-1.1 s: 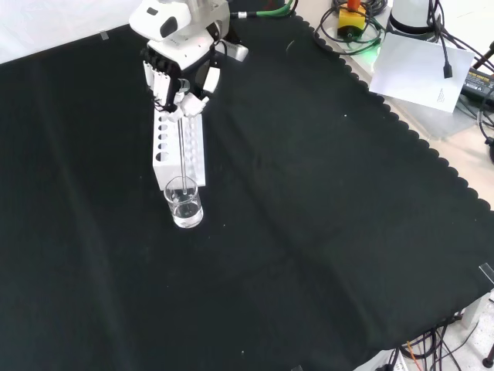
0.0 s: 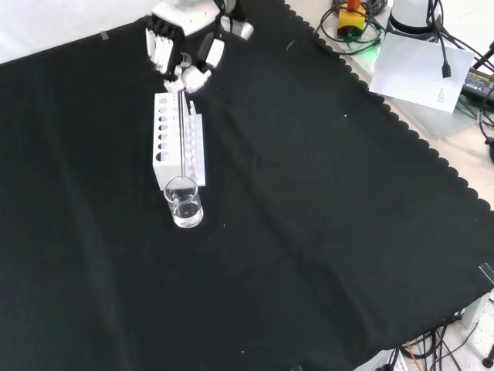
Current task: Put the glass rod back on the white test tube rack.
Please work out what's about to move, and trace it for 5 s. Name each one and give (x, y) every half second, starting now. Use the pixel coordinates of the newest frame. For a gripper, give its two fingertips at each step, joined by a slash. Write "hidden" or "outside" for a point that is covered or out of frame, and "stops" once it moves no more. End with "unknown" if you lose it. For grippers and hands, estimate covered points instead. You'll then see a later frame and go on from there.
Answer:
glass rod: (181, 131) (181, 90) (178, 59) (178, 41) (175, 51) (173, 59) (172, 65) (173, 67) (174, 73) (173, 81) (173, 89)
robot gripper: (174, 88)/(187, 86) (175, 43)/(188, 43) (171, 10)/(185, 12) (171, 0)/(185, 0) (167, 8)/(181, 10) (164, 16)/(178, 19) (162, 23)/(176, 26) (163, 27)/(176, 29) (163, 33)/(177, 35) (162, 42)/(176, 44) (161, 53)/(175, 54)

